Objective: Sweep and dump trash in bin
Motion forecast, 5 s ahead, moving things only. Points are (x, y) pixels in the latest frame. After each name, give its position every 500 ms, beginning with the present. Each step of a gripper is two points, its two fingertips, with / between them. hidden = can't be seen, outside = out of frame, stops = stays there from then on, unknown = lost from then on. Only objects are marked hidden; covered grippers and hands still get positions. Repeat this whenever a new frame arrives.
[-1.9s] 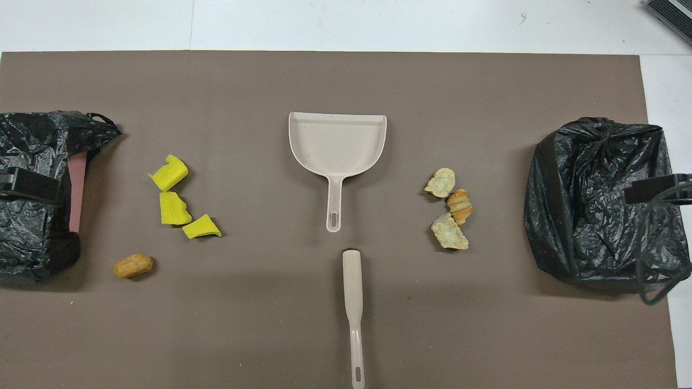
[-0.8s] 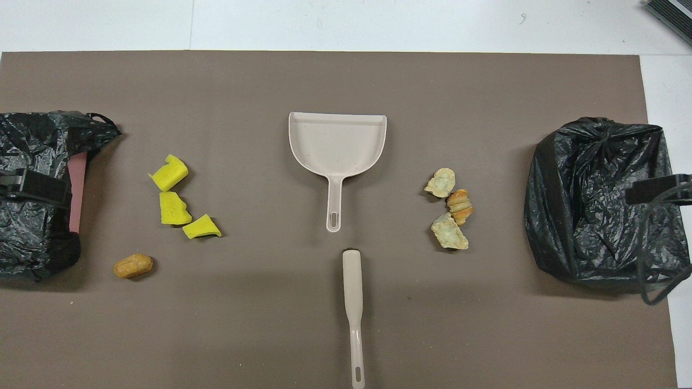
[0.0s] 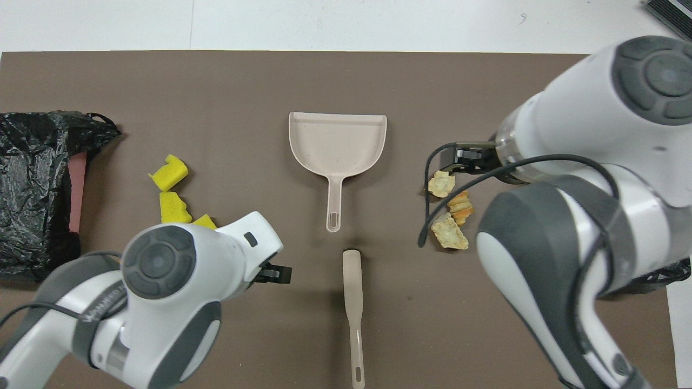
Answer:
beige dustpan: (337, 151) (337, 151) (337, 151) (337, 151) (335, 145) (332, 139) (330, 133) (341, 162) (344, 171) (355, 204) (356, 206)
beige hand brush: (354, 311) (354, 311) (354, 311) (353, 311) (323, 295) (292, 279) (261, 263) (196, 245) (174, 252) (119, 301) (146, 264)
brown bread roll: hidden (133, 266) (133, 266) (133, 266) (133, 266) (133, 266) (133, 266) hidden hidden (133, 266) (142, 254)
robot's left gripper: (282, 273)/(236, 268) (348, 323)/(305, 319) (372, 344)/(330, 341) (368, 342)/(339, 342) (350, 328)/(339, 329) (313, 312)/(302, 314) (276, 287)/(265, 290) (197, 271)/(185, 277) (138, 309)/(125, 317) (142, 319)/(131, 328) (185, 271)/(176, 279)
robot's right gripper: (498, 173)/(444, 168) (404, 168)/(358, 162) (354, 192)/(312, 188) (352, 204)/(318, 201) (345, 206)/(326, 205) (347, 197)/(334, 196) (374, 186)/(361, 193) (410, 186)/(405, 199) (424, 183)/(424, 196) (419, 189)/(420, 202) (420, 192)/(421, 205)

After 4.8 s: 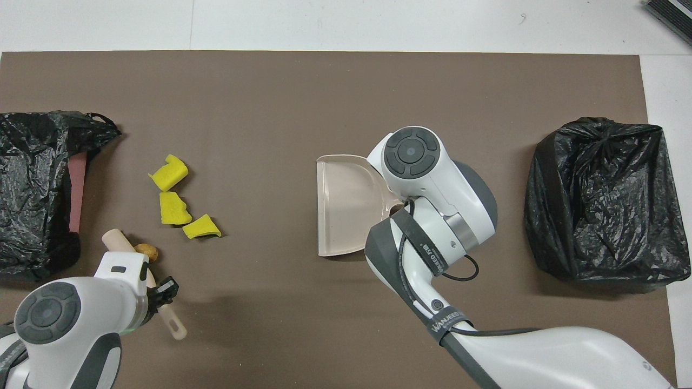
beige hand brush: (141, 280) (153, 242) (162, 205) (128, 212) (173, 212) (224, 217) (295, 231) (285, 247) (251, 273) (227, 295) (259, 288)
yellow sponge piece: (169, 173) (171, 167) (174, 161) (172, 162) (210, 162) (255, 164) (309, 164) (330, 181) stops
yellow sponge piece: (173, 210) (184, 199) (195, 189) (195, 189) (227, 191) (269, 193) (336, 191) (364, 186) stops
yellow sponge piece: (201, 227) (209, 223) (216, 219) (216, 219) (220, 224) (241, 240) hidden hidden hidden (258, 248) (289, 239)
brown bread roll: (142, 254) hidden hidden (161, 200) (201, 199) (246, 203) (315, 211) (354, 224) stops
robot's left gripper: (168, 293)/(158, 301) (210, 246)/(201, 253) (181, 230)/(170, 235) (129, 242)/(118, 245) (175, 234)/(164, 235) (252, 249)/(242, 249) (321, 260)/(310, 261) (297, 273)/(285, 275) (244, 308)/(232, 311) (242, 315)/(231, 320) (288, 281)/(278, 286)

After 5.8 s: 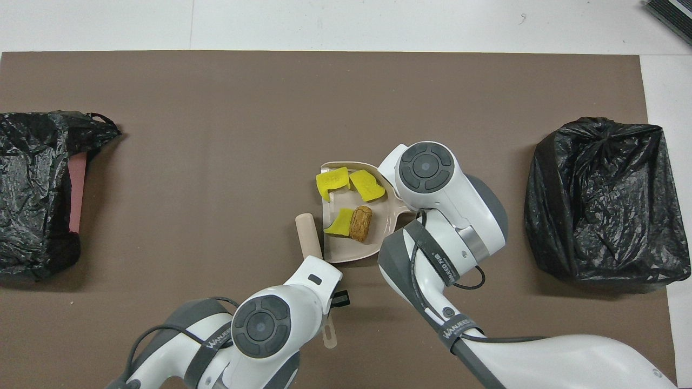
beige dustpan: (360, 211) (371, 198) (443, 171) (630, 195) (678, 202) (671, 193) (674, 195) (685, 200) (679, 189) (634, 169) (553, 143)
beige hand brush: (315, 276) (290, 266) (311, 298) (327, 317) stops
yellow sponge piece: (332, 182) (344, 168) (413, 138) (598, 165) (654, 178) (645, 171) (620, 173) (623, 177) stops
yellow sponge piece: (367, 185) (379, 172) (451, 145) (638, 165) (688, 173) (683, 169) (668, 181) (653, 201) hidden hidden (652, 187)
yellow sponge piece: (341, 224) (350, 210) (419, 184) (601, 213) (652, 222) (641, 212) (617, 210) (622, 203) stops
brown bread roll: (360, 224) (370, 211) (442, 186) (632, 216) (681, 226) (663, 219) (608, 233) (589, 239) stops
robot's left gripper: (327, 296)/(316, 300) (312, 302)/(301, 305) (338, 343)/(327, 346) (343, 338)/(318, 345) (326, 282)/(288, 300) (264, 242)/(222, 254) (179, 215)/(131, 222) (125, 197)/(69, 197) (98, 171)/(38, 168) (98, 173)/(39, 170) (94, 176)/(33, 173)
robot's right gripper: (427, 197)/(428, 210) (474, 173)/(474, 187) (589, 161)/(588, 177) outside outside outside outside outside outside outside (600, 180)/(587, 195)

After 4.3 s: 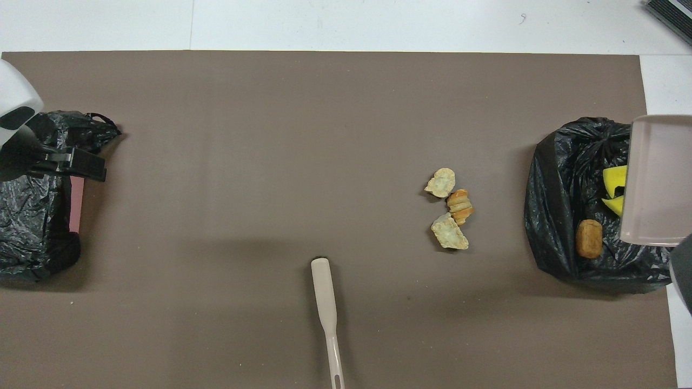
beige dustpan: (670, 180) (562, 145) (530, 138) (425, 133) (345, 135) (330, 138) (324, 141) (321, 145) stops
robot's left gripper: (99, 173)/(39, 170) (95, 173)/(34, 171) (91, 180)/(30, 178) (93, 181)/(32, 178) (93, 186)/(32, 184) (92, 187)/(30, 184) (91, 187)/(30, 184) (91, 187)/(30, 184) (122, 170)/(65, 167) (214, 153)/(166, 148) (291, 161)/(247, 162)
robot's right gripper: outside (648, 178)/(637, 194) (490, 183)/(475, 193) (381, 198)/(365, 198) (336, 199)/(322, 196) (334, 198)/(320, 197) (334, 198)/(321, 200) (336, 200)/(317, 202) (351, 208)/(314, 212) (369, 320)/(328, 329) (362, 365)/(327, 375)

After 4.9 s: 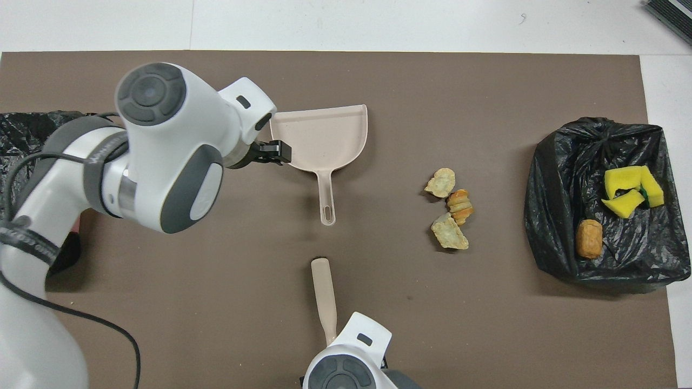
beige dustpan: (320, 146) (320, 146) (320, 146) (314, 144) (294, 129) (302, 146) (313, 170) (340, 203) (358, 217) (357, 220) (351, 219)
beige hand brush: (327, 317) (327, 317) (327, 317) (327, 320) (345, 326) (450, 316) (484, 300) (487, 280) (474, 263) (449, 246) (405, 242)
pale rounded pastry piece: (440, 183) (440, 183) (440, 183) (440, 183) (440, 183) (440, 183) (440, 183) (440, 183) (440, 183) (433, 172) (428, 172)
orange striped croissant piece: (460, 205) (460, 205) (460, 205) (460, 205) (460, 205) (460, 205) (460, 205) (460, 205) (460, 205) (435, 197) (363, 191)
pale angular pastry piece: (449, 232) (449, 232) (449, 232) (449, 232) (449, 232) (449, 232) (449, 232) (449, 232) (449, 232) (424, 218) (362, 218)
robot's left gripper: (285, 159)/(240, 160) (332, 187)/(291, 189) (332, 192)/(308, 195) (324, 189)/(310, 191) (285, 176)/(270, 176) (267, 195)/(256, 187) (261, 205)/(255, 193) (286, 229)/(282, 215) (302, 238)/(298, 224) (298, 242)/(295, 229) (294, 240)/(291, 227)
robot's right gripper: (363, 364)/(327, 375) (350, 359)/(318, 368) (343, 362)/(327, 367) (341, 367)/(329, 369) (382, 381)/(369, 381) (459, 362)/(445, 360) (495, 341)/(482, 337) (487, 320)/(475, 317) (465, 300)/(453, 296) (412, 292)/(401, 290) (390, 298)/(378, 299)

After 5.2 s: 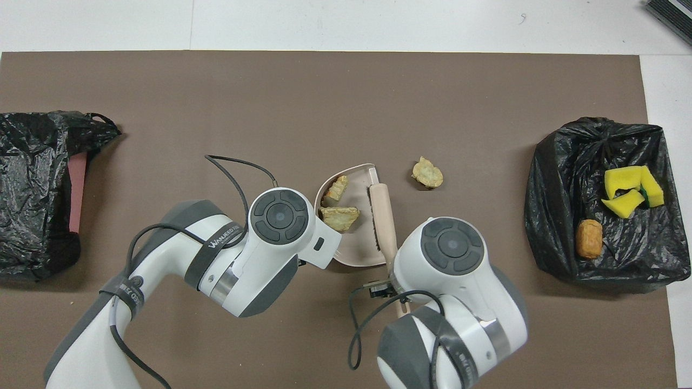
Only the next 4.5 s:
beige dustpan: (348, 218) (342, 211) (341, 212) (341, 215) (338, 208) (315, 183) (260, 152) (196, 148) (53, 172) (12, 192)
beige hand brush: (389, 242) (471, 189) (455, 203) (403, 230) (401, 229) (420, 256) (369, 317) (349, 338) (343, 342) (343, 341)
pale rounded pastry piece: (427, 173) (427, 173) (418, 175) (371, 192) (354, 194) (330, 166) (279, 132) (219, 129) (75, 152) (12, 179)
orange striped croissant piece: (335, 189) (326, 183) (324, 184) (324, 188) (322, 180) (297, 156) (243, 122) (184, 117) (42, 136) hidden
pale angular pastry piece: (338, 218) (330, 211) (328, 212) (329, 216) (326, 210) (301, 186) (246, 156) (184, 151) (39, 174) hidden
robot's left gripper: (292, 238)/(288, 225) (284, 232)/(280, 219) (283, 232)/(279, 219) (282, 238)/(279, 225) (279, 231)/(276, 218) (252, 207)/(248, 194) (190, 176)/(186, 162) (90, 169)/(88, 153) outside outside
robot's right gripper: (415, 281)/(403, 284) (494, 225)/(482, 229) (482, 236)/(471, 240) (428, 265)/(418, 270) (427, 269)/(416, 273) (437, 300)/(424, 302) (384, 366)/(371, 368) outside outside outside

